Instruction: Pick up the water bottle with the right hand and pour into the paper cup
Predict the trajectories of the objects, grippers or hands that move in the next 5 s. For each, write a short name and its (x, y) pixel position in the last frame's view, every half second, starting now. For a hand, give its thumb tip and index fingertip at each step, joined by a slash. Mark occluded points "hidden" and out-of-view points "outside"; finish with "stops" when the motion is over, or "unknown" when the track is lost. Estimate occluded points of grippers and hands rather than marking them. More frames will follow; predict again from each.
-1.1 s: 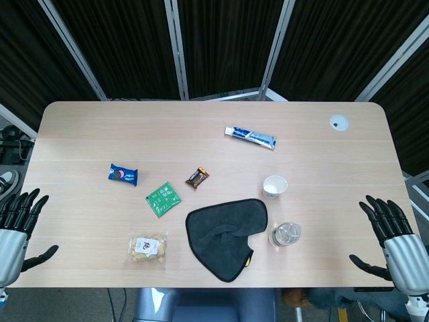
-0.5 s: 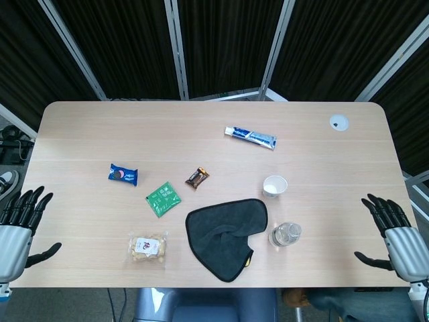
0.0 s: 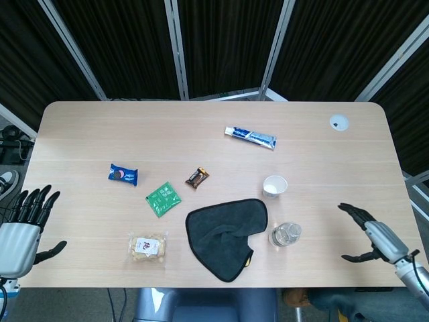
clear plastic water bottle: (285, 235) (285, 235) (285, 235) (285, 235) (285, 232) (296, 218) (322, 191) (326, 181) (324, 180) (327, 178) (328, 175)
right robot hand: (341, 256)/(338, 206) (307, 255)/(298, 210) (288, 254)/(278, 214) (277, 250)/(269, 217) (274, 245)/(272, 226) (285, 229)/(284, 212) (314, 201)/(315, 181) (328, 193)/(326, 172) (325, 191)/(322, 169) (325, 189)/(323, 167) (326, 187)/(324, 165)

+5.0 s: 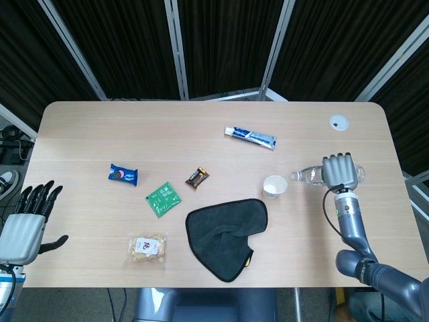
clear plastic water bottle: (328, 175) (328, 175) (330, 175) (328, 176) (321, 179) (312, 184) (309, 198) (296, 208) (295, 205) (296, 207) (298, 210)
right robot hand: (326, 187)/(324, 165) (326, 187)/(323, 165) (326, 187)/(324, 164) (325, 188)/(323, 166) (319, 191)/(318, 168) (305, 197)/(309, 176) (292, 211)/(295, 195) (279, 221)/(282, 206) (279, 215)/(282, 200) (282, 216)/(284, 196) (288, 222)/(291, 191)

